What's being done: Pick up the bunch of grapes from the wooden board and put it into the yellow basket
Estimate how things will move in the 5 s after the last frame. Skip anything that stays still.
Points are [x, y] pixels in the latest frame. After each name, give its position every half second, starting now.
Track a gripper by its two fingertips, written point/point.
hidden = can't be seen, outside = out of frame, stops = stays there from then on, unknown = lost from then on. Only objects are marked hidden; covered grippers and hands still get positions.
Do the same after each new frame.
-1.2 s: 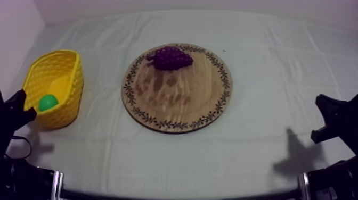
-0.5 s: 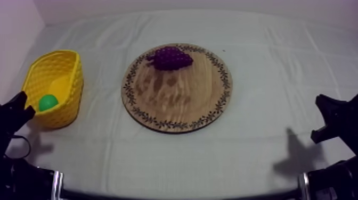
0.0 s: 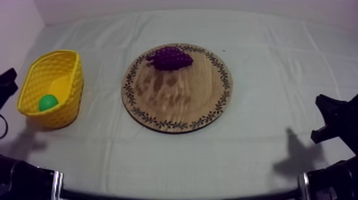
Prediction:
robot's left gripper: [17, 74]/[17, 74] [21, 37]/[21, 37] outside outside [148, 6]/[148, 6] [161, 32]/[161, 32] [156, 32]/[162, 38] [143, 28]/[160, 57] [148, 36]/[163, 64] [162, 45]/[176, 72] [167, 49]/[181, 75]

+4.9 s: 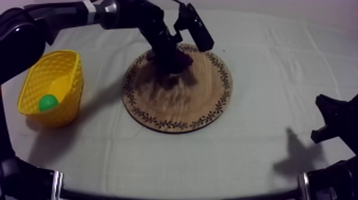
purple grape bunch: [171, 59] [171, 61] [166, 58] [140, 39] [80, 39] [50, 57] [51, 79] [58, 88] stops
robot's left gripper: [166, 49]/[181, 74] [168, 53]/[180, 75] [164, 52]/[174, 71] [135, 34]/[148, 52] [67, 29]/[86, 37] [43, 62]/[63, 64] [37, 74]/[58, 76] [26, 66]/[54, 64] [23, 54]/[26, 54] [21, 85]/[21, 85] [28, 98]/[28, 98]

